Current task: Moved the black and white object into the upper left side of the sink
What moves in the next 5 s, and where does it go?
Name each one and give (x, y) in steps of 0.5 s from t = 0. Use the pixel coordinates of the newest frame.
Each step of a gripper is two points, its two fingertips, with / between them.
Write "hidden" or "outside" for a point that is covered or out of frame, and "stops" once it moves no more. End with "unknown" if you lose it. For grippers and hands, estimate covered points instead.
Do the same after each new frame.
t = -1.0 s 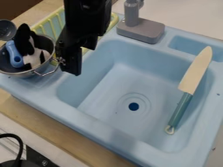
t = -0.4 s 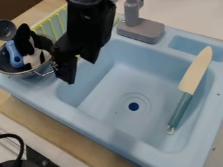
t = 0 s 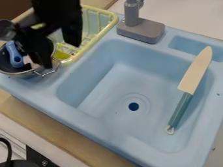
black and white plush toy: (31, 49) (31, 49) (31, 49) (31, 49) (29, 50) (26, 50) (21, 46) (28, 31) (52, 19) (99, 31) (141, 42)
grey ladle with blue handle: (10, 43) (10, 43) (10, 43) (10, 43) (8, 43) (5, 45) (5, 45) (9, 44) stops
black robot gripper: (48, 68)/(77, 46) (29, 55)/(59, 38) (9, 43)/(42, 29) (0, 43)/(32, 31) (5, 51)/(28, 40) (14, 53)/(23, 43) (11, 50)/(18, 40) (18, 35)/(25, 25) (42, 23)/(48, 13) (89, 36)/(96, 26) (133, 49)/(139, 38)

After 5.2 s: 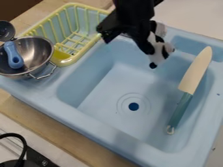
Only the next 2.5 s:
black and white plush toy: (156, 44) (171, 36) (180, 36) (184, 38) (183, 40) (182, 41)
black robot gripper: (148, 52)/(154, 41) (163, 42)/(168, 32) (174, 43)/(178, 33) (167, 42)/(178, 29) (150, 39)/(171, 22) (136, 37)/(165, 17)

